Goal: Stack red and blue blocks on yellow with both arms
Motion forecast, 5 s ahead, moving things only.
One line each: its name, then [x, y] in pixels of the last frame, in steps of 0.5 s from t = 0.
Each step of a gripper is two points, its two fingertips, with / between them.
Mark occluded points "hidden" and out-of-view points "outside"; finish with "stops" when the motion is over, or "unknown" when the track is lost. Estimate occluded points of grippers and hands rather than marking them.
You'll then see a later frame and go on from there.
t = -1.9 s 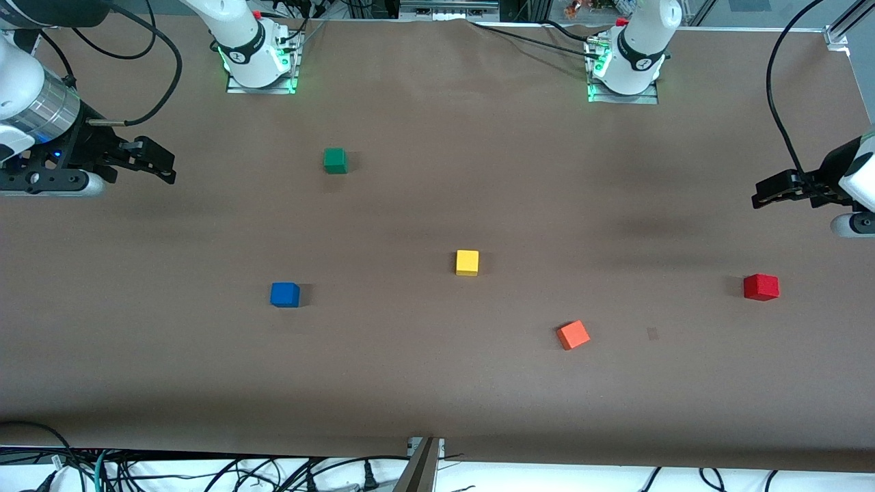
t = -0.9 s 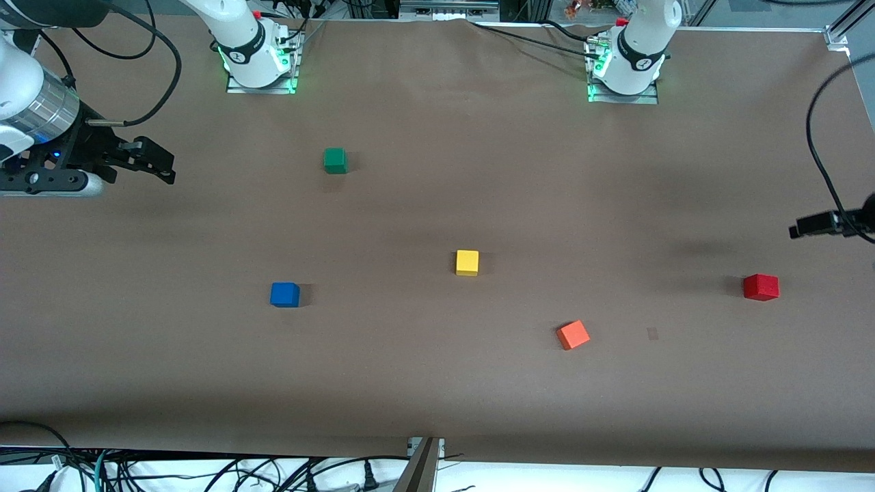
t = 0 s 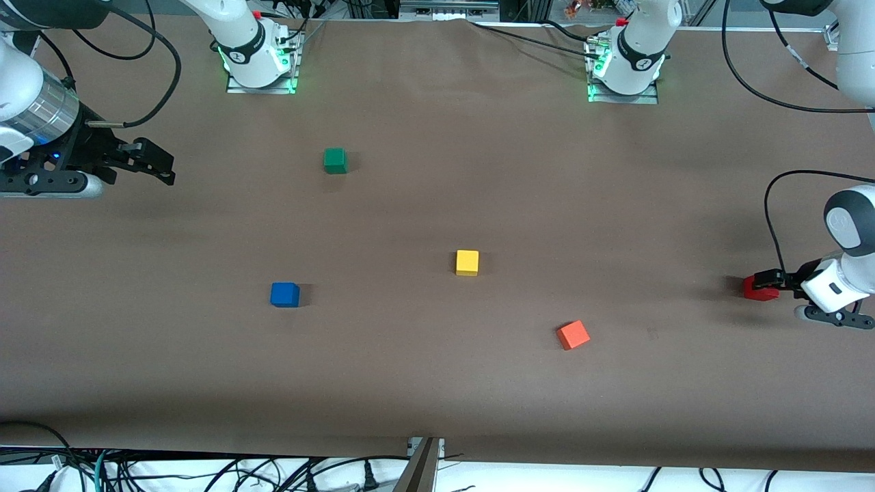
red block: [762, 287] [762, 287] [761, 287] [755, 289] [701, 298] [553, 267] hidden [479, 261] [472, 259] stops
blue block: [284, 294] [284, 294] [284, 294] [284, 294] [284, 294] [284, 294] [284, 294] [283, 292] [285, 284] [288, 278] [319, 268]
robot's left gripper: [756, 287]/[795, 294] [757, 285]/[794, 294] [752, 285]/[786, 293] [745, 289]/[766, 294] [695, 298]/[719, 302] [547, 269]/[571, 267] [495, 260]/[518, 261] [466, 256]/[489, 258] [460, 258]/[482, 260] [454, 254]/[475, 257] [463, 275]/[502, 278]
robot's right gripper: [116, 180]/[170, 181] [118, 196]/[172, 197] [159, 233]/[206, 235] [204, 272]/[245, 273] [241, 288]/[278, 289] [263, 296]/[298, 298] [271, 298]/[292, 299] [270, 297]/[292, 297] [274, 282]/[298, 283] stops

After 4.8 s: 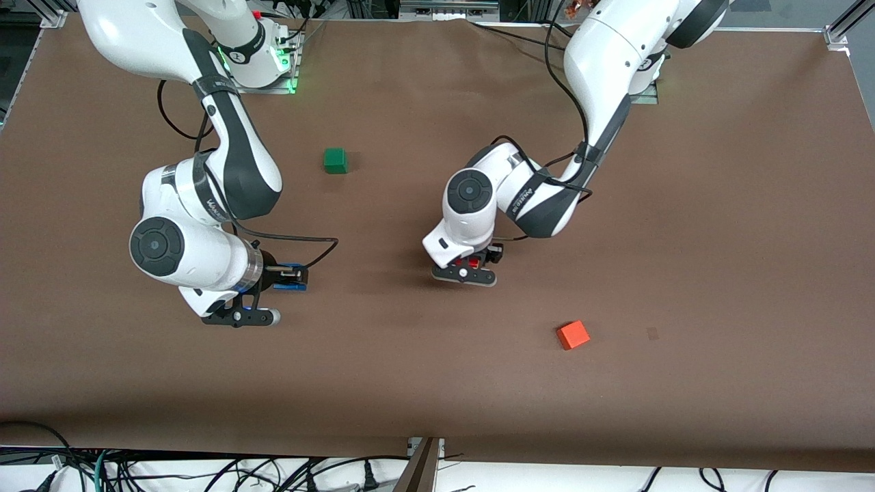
blue block: [290, 277] [350, 258] [411, 238] hidden [468, 246] stops
robot's left gripper: [455, 258]/[481, 261] [501, 297]/[545, 295] [656, 302]/[709, 301] [740, 261]/[792, 259] [750, 226]/[805, 223] [738, 205]/[792, 203] stops
robot's right gripper: [277, 280]/[300, 280] [288, 275]/[312, 278] [383, 238]/[406, 244] [453, 237]/[476, 242] [457, 243]/[480, 245] [455, 245]/[478, 247] [455, 246]/[478, 248] [447, 246]/[483, 249] [430, 249]/[470, 256] [338, 240]/[385, 246] [241, 199]/[292, 203]

